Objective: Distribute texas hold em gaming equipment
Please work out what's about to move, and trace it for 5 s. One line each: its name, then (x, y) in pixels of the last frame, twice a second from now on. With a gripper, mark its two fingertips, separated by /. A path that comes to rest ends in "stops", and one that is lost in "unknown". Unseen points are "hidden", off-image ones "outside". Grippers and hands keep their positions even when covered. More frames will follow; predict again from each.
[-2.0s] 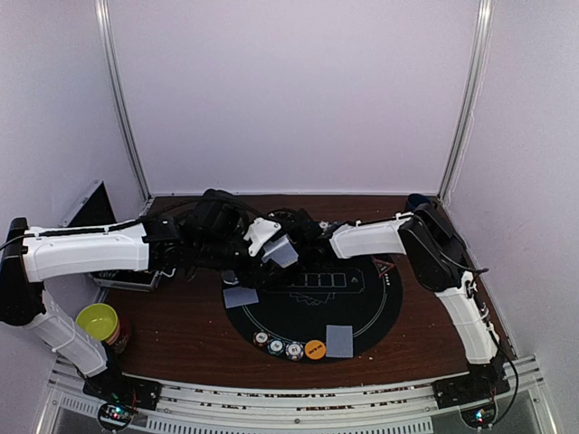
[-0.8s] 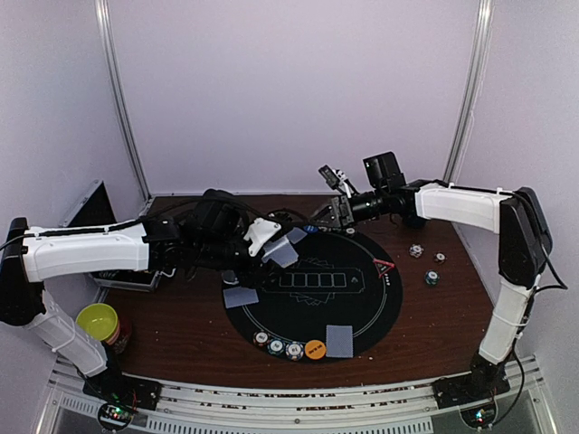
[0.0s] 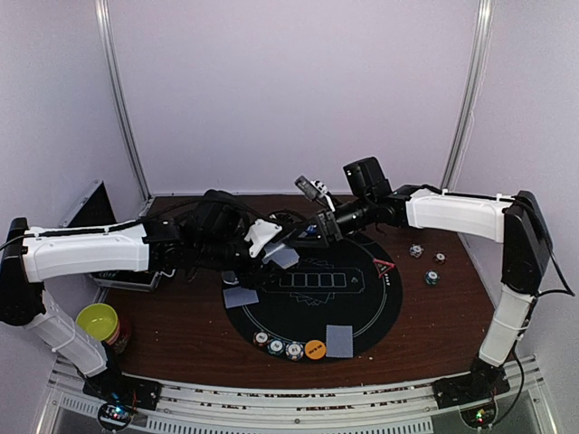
deck of blue-backed cards: (281, 253) (282, 257) (283, 261) (284, 265) (284, 265) (285, 265) (285, 265) (284, 263) (283, 259) stops
blue-backed playing card: (282, 253) (283, 257) (284, 261) (287, 264) (293, 261) (301, 257) (322, 230) (314, 211) (294, 216) (293, 221) (292, 226)
left gripper: (281, 229)/(285, 267) (283, 233)/(286, 271) (284, 236)/(286, 274) (286, 239)/(287, 277) (287, 239)/(287, 278) (288, 239)/(287, 278) (288, 239)/(288, 277) (288, 237)/(287, 275) (286, 234)/(286, 272) stops
right gripper: (280, 240)/(287, 246) (280, 245)/(285, 251) (279, 251)/(283, 256) (282, 256)/(285, 259) (292, 249)/(294, 251) (301, 242)/(303, 245) (328, 221)/(329, 224) (321, 205)/(321, 208) (299, 211)/(299, 213) (298, 215)/(299, 217) (297, 218)/(298, 221)

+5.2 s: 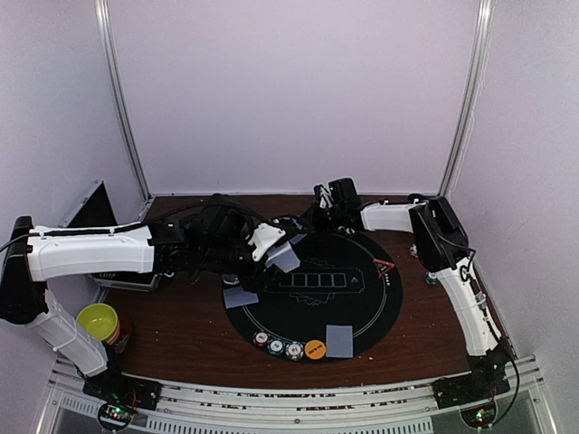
right gripper: (297, 220)/(298, 222) (298, 223)/(300, 227) (302, 223)/(304, 229) (308, 215)/(310, 222) (317, 203)/(318, 207) (321, 223)/(326, 229) (324, 220)/(329, 225) (297, 246)/(303, 253) (287, 246)/(292, 252) (278, 252)/(282, 259) (272, 249)/(277, 255)

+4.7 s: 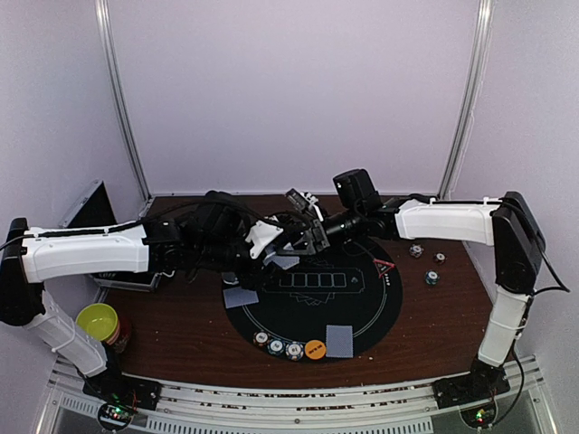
blue-backed playing card: (282, 254) (282, 255) (283, 255) (284, 256) (284, 256) (285, 255) (289, 254) (302, 243) (328, 237) (348, 286) (349, 322)
right gripper: (272, 247)/(279, 253) (272, 250)/(276, 255) (279, 247)/(283, 253) (287, 245)/(291, 250) (280, 251)/(283, 256) (281, 250)/(284, 253) (288, 247)/(290, 251) (306, 236)/(309, 239) (334, 229)/(337, 233) (351, 277)/(354, 279) (349, 312)/(353, 315)

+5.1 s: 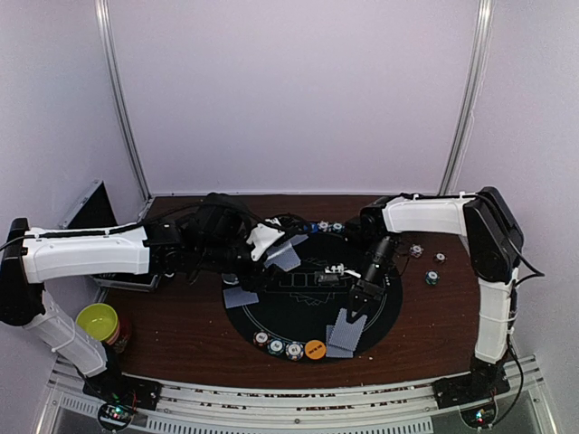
blue-backed playing card: (347, 329) (345, 334) (343, 336) (342, 336) stops
right gripper: (347, 319)/(351, 322) (344, 325)/(347, 327) (342, 327)/(347, 328) (341, 326)/(346, 328) (339, 323)/(345, 325) (335, 318)/(344, 322) (327, 291)/(336, 296) (318, 256)/(325, 263) (307, 227)/(312, 235) (287, 246)/(293, 254) (279, 254)/(284, 259)

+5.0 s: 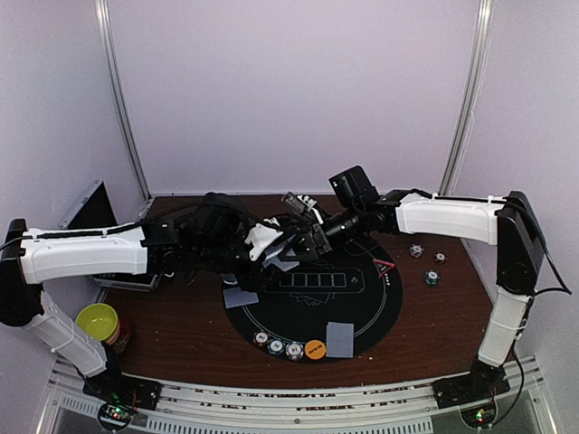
blue-backed playing card: (282, 256) (282, 256) (284, 258) (290, 255) hidden hidden hidden (240, 285) (240, 295) stops
right gripper: (279, 254)/(283, 259) (281, 251)/(284, 254) (287, 250)/(289, 254) (295, 244)/(297, 248) (286, 249)/(288, 252) (276, 254)/(278, 257) (261, 264)/(262, 266) (248, 277)/(250, 280) (248, 286)/(250, 289) stops

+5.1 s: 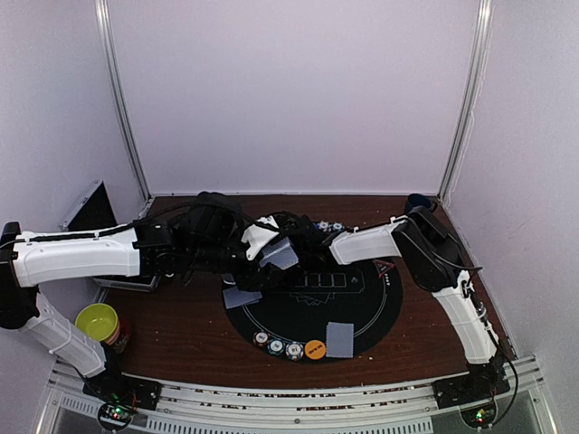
right gripper: (248, 283)/(253, 289) (246, 279)/(255, 289) (248, 274)/(257, 285) (254, 270)/(263, 281) (276, 258)/(285, 269) (298, 239)/(307, 248) (308, 219)/(316, 226) (293, 229)/(299, 237) (275, 243)/(282, 249) (271, 247)/(277, 253) (269, 250)/(274, 256)

